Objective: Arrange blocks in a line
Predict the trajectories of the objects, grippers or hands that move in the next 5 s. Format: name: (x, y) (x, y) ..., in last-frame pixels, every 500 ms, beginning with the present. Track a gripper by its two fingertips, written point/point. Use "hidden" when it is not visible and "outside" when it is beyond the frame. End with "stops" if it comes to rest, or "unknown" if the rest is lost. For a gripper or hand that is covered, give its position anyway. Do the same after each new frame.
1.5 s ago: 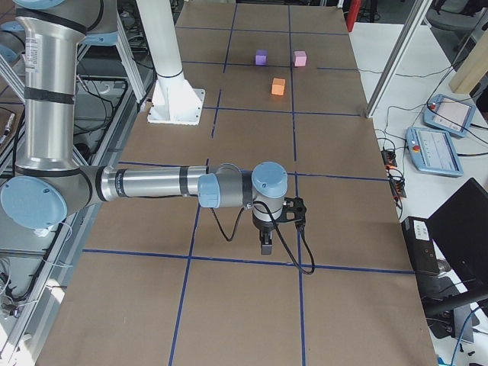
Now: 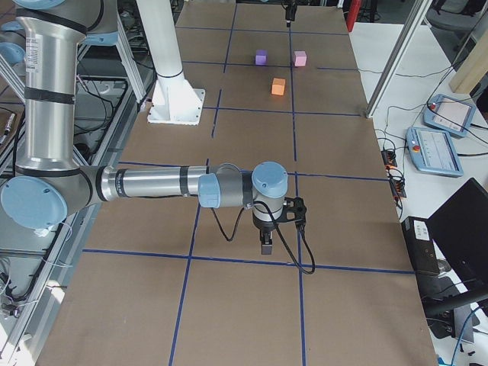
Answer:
orange block: (278, 87) (278, 87) (278, 87) (278, 87) (278, 87) (278, 86) (278, 85) (278, 84) (281, 74) (285, 58) (282, 58)
right gripper: (288, 27)/(289, 25) (285, 57)/(285, 54) (281, 79)/(281, 74) (279, 84)/(279, 79) (276, 89)/(277, 83) (276, 91)/(276, 84) (276, 89)/(277, 83) (277, 87)/(277, 82) (281, 77)/(281, 72) (285, 61)/(285, 56) (281, 61)/(282, 56)

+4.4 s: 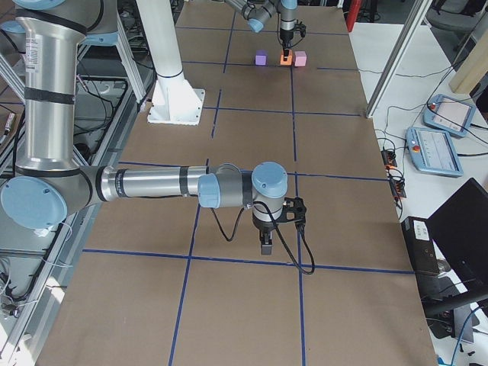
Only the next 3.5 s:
right gripper: (286, 61)/(286, 56) (282, 61)/(283, 56) (282, 57)/(282, 52) (288, 43)/(288, 39) outside outside outside outside

